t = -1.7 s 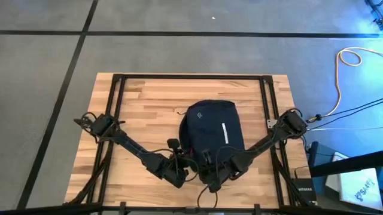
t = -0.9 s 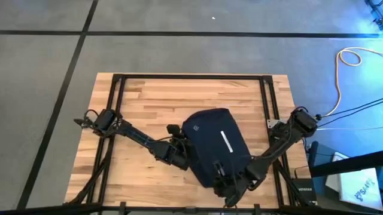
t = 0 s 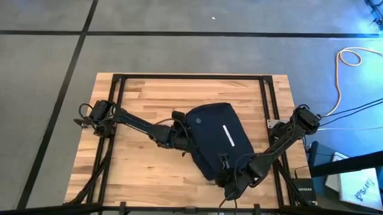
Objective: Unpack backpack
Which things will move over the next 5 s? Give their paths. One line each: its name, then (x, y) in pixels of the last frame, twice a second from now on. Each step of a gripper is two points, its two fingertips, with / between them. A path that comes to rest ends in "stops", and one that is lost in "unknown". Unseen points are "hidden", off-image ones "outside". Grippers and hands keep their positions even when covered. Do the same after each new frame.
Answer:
navy backpack: (220, 140) (222, 140) (223, 140) (223, 141) (220, 137) (212, 132) (207, 131) (205, 133) (204, 137) (202, 140) (202, 140)
left gripper: (196, 135)/(196, 135) (195, 133)/(195, 133) (193, 132)/(193, 132) (191, 127)/(191, 127) (192, 121)/(192, 121) (192, 115)/(192, 115) (192, 112)/(192, 112) (190, 113)/(190, 113) (184, 115)/(184, 115) (176, 119)/(176, 119) (173, 121)/(173, 121)
right gripper: (221, 156)/(221, 156) (224, 155)/(224, 155) (227, 154)/(227, 154) (229, 156)/(229, 156) (225, 152)/(225, 152) (211, 145)/(211, 145) (201, 140)/(201, 140) (197, 141)/(197, 141) (199, 146)/(199, 146) (201, 147)/(201, 147) (202, 148)/(202, 148)

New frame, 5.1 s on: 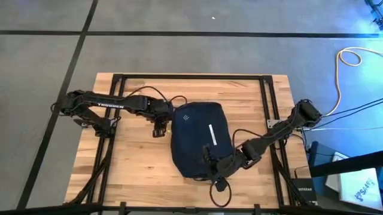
left gripper: (172, 121)/(172, 121) (181, 134)/(181, 134) (181, 145)/(181, 145) (180, 148)/(180, 148) (180, 144)/(180, 144) (178, 137)/(178, 137) (162, 122)/(162, 122) (145, 111)/(145, 111) (138, 109)/(138, 109) (138, 114)/(138, 114) (141, 120)/(141, 120)
right gripper: (202, 149)/(202, 149) (206, 147)/(206, 147) (208, 150)/(208, 150) (203, 146)/(203, 146) (203, 141)/(203, 141) (205, 136)/(205, 136) (217, 125)/(217, 125) (228, 120)/(228, 120) (236, 122)/(236, 122) (238, 125)/(238, 125) (242, 128)/(242, 128)

